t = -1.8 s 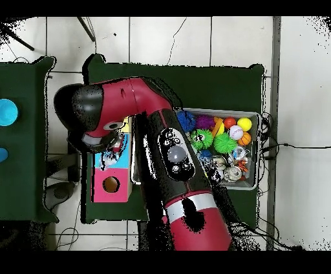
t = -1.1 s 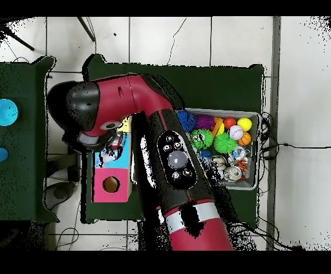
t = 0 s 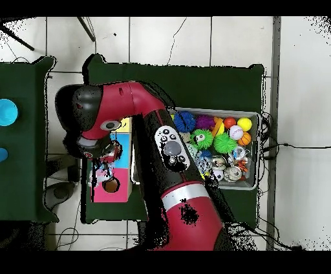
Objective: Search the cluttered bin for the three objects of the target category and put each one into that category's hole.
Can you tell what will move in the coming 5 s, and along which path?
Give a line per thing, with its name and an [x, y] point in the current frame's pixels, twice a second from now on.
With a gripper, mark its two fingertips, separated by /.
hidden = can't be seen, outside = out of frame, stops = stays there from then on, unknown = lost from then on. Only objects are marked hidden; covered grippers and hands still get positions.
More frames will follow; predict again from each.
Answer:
crumpled clear plastic bottle: [101, 174] [101, 170] [102, 168] [104, 165] [104, 164] [102, 156] [101, 149] [103, 149] [106, 151] stops
gripper: [106, 167]/[107, 167] [105, 165]/[106, 165] [105, 162]/[106, 162] [106, 162]/[107, 162] [107, 159]/[108, 159] [107, 150]/[108, 150] [106, 142]/[107, 142] [107, 140]/[108, 141] [109, 146]/[110, 146] [110, 146]/[111, 146] [110, 143]/[111, 143]

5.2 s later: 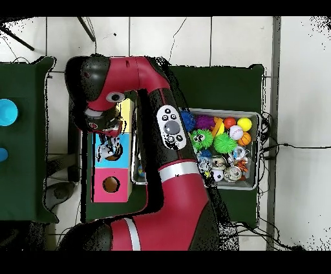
crumpled clear plastic bottle: [108, 150] [108, 151] [109, 154] [109, 155] [109, 153] [108, 153] [110, 151] [115, 148] stops
gripper: [110, 143]/[111, 143] [111, 145]/[112, 146] [113, 150]/[114, 151] [113, 150]/[114, 150] [112, 146]/[113, 146] [111, 145]/[112, 146] [109, 145]/[114, 146] [106, 144]/[117, 147] [106, 145]/[117, 147] [114, 120]/[124, 123] [121, 81]/[131, 85]

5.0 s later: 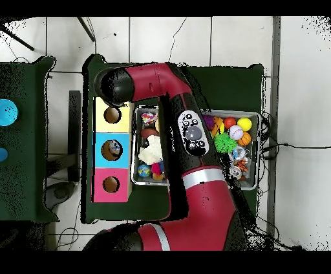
gripper: [121, 81]/[131, 85] [120, 82]/[131, 86] [119, 89]/[130, 92] [127, 90]/[137, 94] [130, 92]/[140, 95] [130, 93]/[141, 97] [138, 94]/[148, 97] [141, 98]/[152, 102] [145, 111]/[156, 114] [144, 116]/[155, 119] [149, 117]/[160, 121]

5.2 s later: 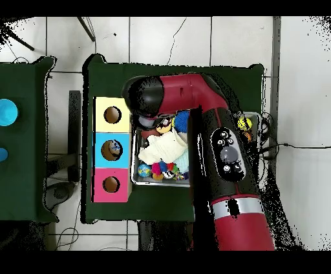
gripper: [152, 118]/[163, 121] [171, 114]/[181, 119] [176, 115]/[186, 120] [160, 123]/[171, 128] [162, 116]/[172, 121] [173, 100]/[184, 105] [171, 101]/[181, 105] [166, 101]/[176, 106] [179, 103]/[189, 108] [187, 106]/[197, 111] [186, 105]/[197, 111]

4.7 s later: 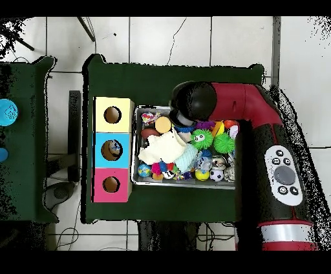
gripper: [186, 105]/[197, 111] [187, 107]/[197, 113] [188, 113]/[199, 118] [192, 118]/[202, 124] [195, 111]/[206, 117] [195, 109]/[206, 115] [204, 105]/[214, 111] [236, 97]/[246, 105] [229, 107]/[239, 114] [214, 113]/[225, 119] [212, 112]/[222, 118]

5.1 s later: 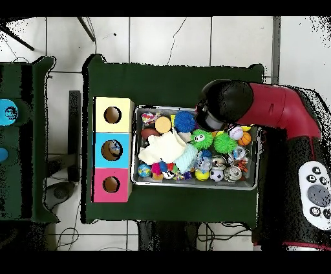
gripper: [211, 112]/[222, 118] [210, 114]/[220, 120] [207, 113]/[218, 118] [205, 114]/[216, 120] [199, 118]/[209, 124] [190, 118]/[200, 122] [186, 116]/[196, 120] [209, 112]/[219, 118] [236, 113]/[246, 118] [221, 116]/[232, 120] [211, 131]/[222, 136]

